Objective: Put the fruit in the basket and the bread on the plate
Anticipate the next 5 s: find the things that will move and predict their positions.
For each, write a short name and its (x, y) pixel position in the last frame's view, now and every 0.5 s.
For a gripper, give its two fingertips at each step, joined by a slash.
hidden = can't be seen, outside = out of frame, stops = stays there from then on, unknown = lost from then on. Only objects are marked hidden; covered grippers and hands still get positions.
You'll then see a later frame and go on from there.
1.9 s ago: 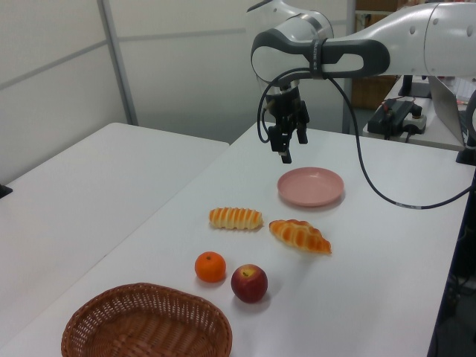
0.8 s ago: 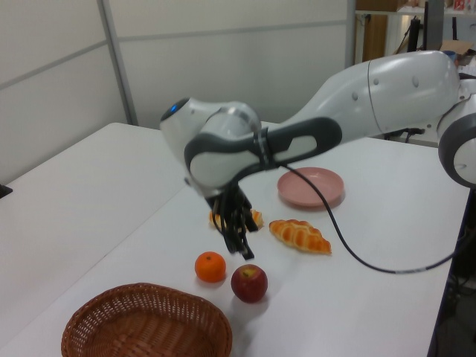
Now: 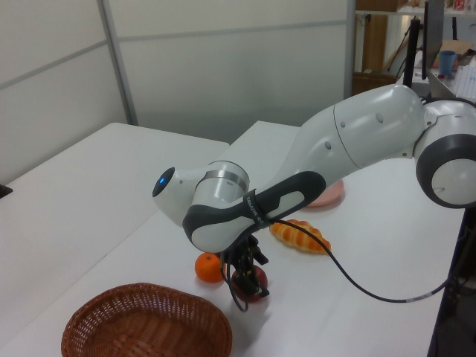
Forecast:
red apple: (249, 283) (246, 290) (230, 269) (185, 285) (186, 320) (160, 321) (152, 331) (159, 333) (153, 333) (156, 335) (164, 331)
ridged bread roll: hidden hidden (236, 219) (236, 219) (236, 219) (236, 219) (236, 219) (236, 218) (237, 215) (269, 194) (306, 176)
gripper: (265, 264)/(265, 294) (248, 276)/(250, 308) (239, 263)/(238, 292) (182, 255)/(177, 286) (191, 312)/(190, 348) (203, 242)/(192, 273) (234, 205)/(219, 228) (240, 206)/(227, 229) (243, 210)/(235, 225) (263, 173)/(257, 179) (317, 179)/(311, 187)

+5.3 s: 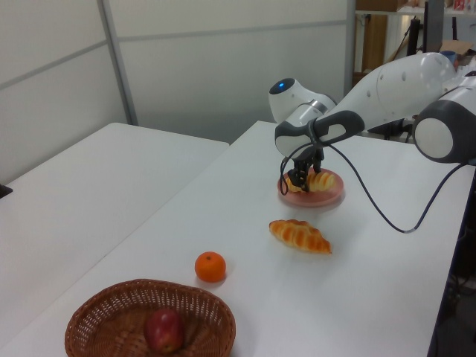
red apple: (164, 332) (163, 332) (164, 332) (165, 332) (164, 332) (164, 332) (165, 336) (165, 343) (160, 349) stops
orange: (210, 267) (210, 267) (210, 267) (210, 267) (209, 267) (198, 262) (173, 276) (156, 304) (160, 310) stops
gripper: (319, 175)/(307, 190) (288, 171)/(271, 188) (230, 217)/(216, 239) (216, 249)/(204, 275) (213, 255)/(201, 282) (209, 256)/(197, 279) (162, 259)/(146, 283) (160, 291)/(146, 318) (167, 250)/(145, 278) (260, 195)/(247, 219) (294, 218)/(288, 243)

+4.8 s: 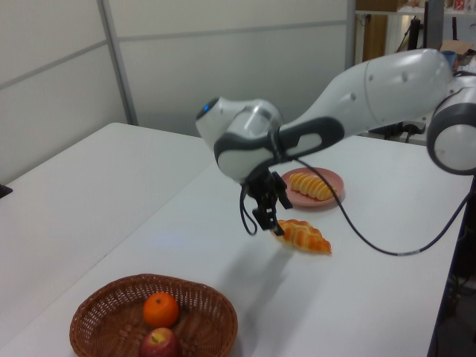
golden croissant: (300, 237) (300, 237) (300, 237) (301, 225) (304, 185) (303, 181) (304, 184) (302, 187) (297, 190) stops
gripper: (289, 208)/(281, 233) (302, 216)/(296, 241) (303, 224)/(300, 241) (302, 216)/(301, 223) (307, 178)/(304, 184) (307, 175)/(303, 180) (308, 175)/(302, 185) (303, 161)/(287, 177) (295, 142)/(277, 156) (299, 128)/(281, 143) (288, 133)/(271, 149)

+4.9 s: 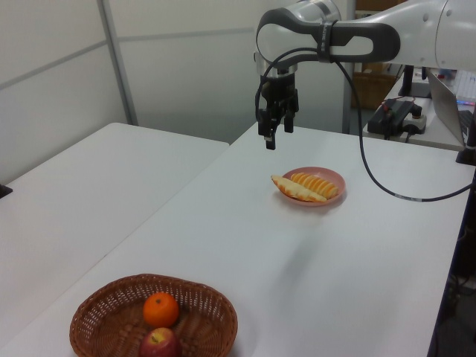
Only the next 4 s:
gripper: (289, 133)/(272, 148) (291, 130)/(273, 146) (297, 137)/(280, 152) (301, 136)/(284, 152) (299, 137)/(282, 153) (302, 139)/(286, 155) stops

